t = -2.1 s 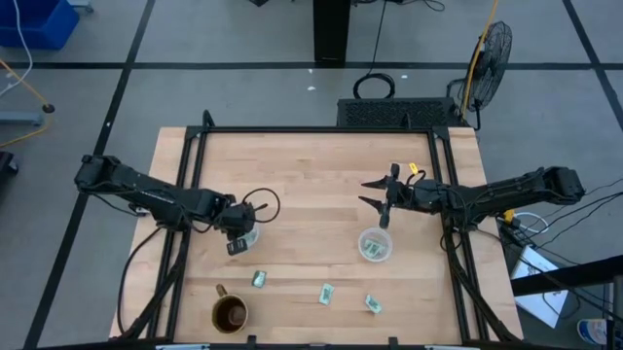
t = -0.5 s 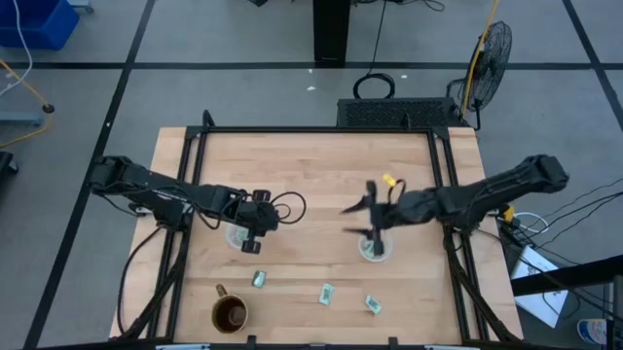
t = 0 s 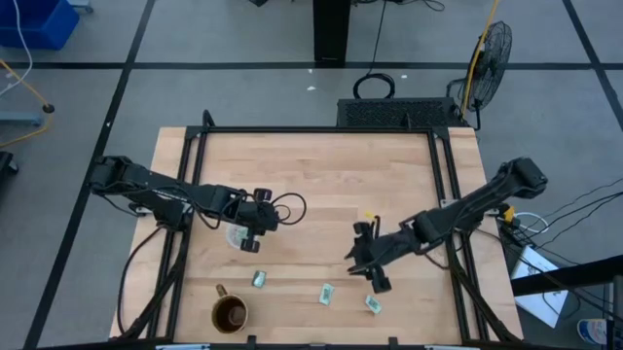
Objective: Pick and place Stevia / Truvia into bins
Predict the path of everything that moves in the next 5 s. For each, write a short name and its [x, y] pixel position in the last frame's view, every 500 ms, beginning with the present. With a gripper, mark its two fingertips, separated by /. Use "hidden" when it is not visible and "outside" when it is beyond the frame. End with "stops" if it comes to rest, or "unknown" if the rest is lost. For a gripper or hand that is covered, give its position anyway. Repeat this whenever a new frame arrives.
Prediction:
green sweetener packet: [373, 304] hidden hidden hidden hidden hidden hidden hidden hidden [376, 243] [376, 243]
robot's right gripper: [350, 273]/[346, 259] [364, 308]/[362, 294] [368, 308]/[366, 295] [372, 300]/[371, 293] [359, 279]/[359, 279] [370, 237]/[370, 237] [372, 241]/[373, 238] [364, 242]/[364, 237] [332, 273]/[328, 263] [331, 294]/[326, 283] [331, 290]/[328, 282]

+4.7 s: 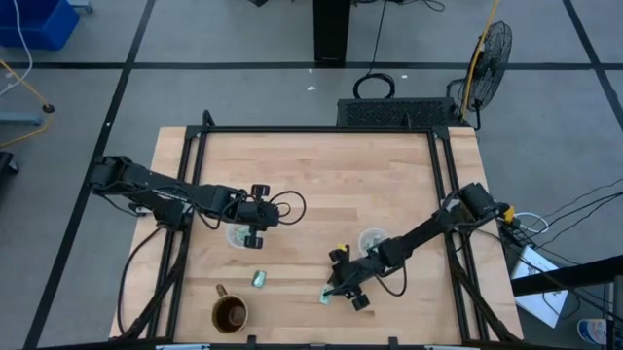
green sweetener packet: [326, 294] [325, 293] [326, 291] [350, 265] hidden hidden hidden [370, 247] stops
green sweetener packet: [259, 279] [259, 279] [259, 279] [259, 279] [259, 279] [259, 279] [259, 279] [259, 279] [260, 277] [268, 266] hidden
robot's left gripper: [274, 216]/[273, 220] [274, 216]/[273, 220] [274, 216]/[273, 220] [273, 216]/[273, 220] [274, 216]/[273, 220] [274, 216]/[273, 220] [276, 230]/[275, 233] [273, 252]/[269, 258] [264, 269]/[259, 274] [273, 260]/[273, 260] [259, 220]/[259, 220]
robot's right gripper: [333, 293]/[328, 283] [328, 287]/[326, 282] [327, 284]/[327, 284] [343, 255]/[343, 255] [374, 238]/[374, 238] [375, 241]/[375, 238] [361, 243]/[360, 237] [347, 244]/[346, 238] [345, 237]/[345, 230] stops

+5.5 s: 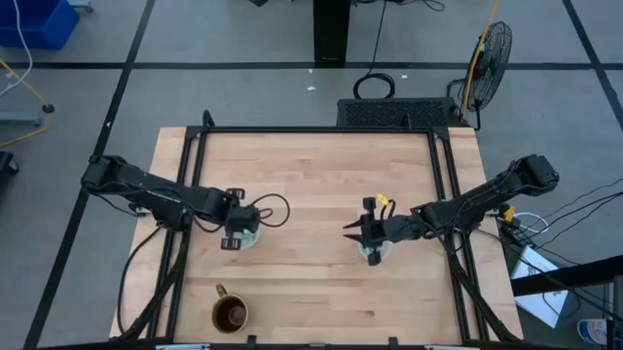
robot's left gripper: [242, 221]/[242, 222] [243, 219]/[242, 226] [222, 189]/[224, 196] [195, 165]/[197, 173] [191, 167]/[191, 174] [203, 179]/[202, 188] [234, 199]/[233, 207] [241, 199]/[241, 206] [243, 195]/[243, 202] stops
robot's right gripper: [344, 234]/[343, 228] [343, 234]/[343, 228] [370, 214]/[370, 208] [385, 218]/[384, 212] [404, 216]/[402, 211] [412, 217]/[409, 211] [411, 217]/[408, 212] [403, 227]/[400, 221] [396, 223]/[395, 217] stops

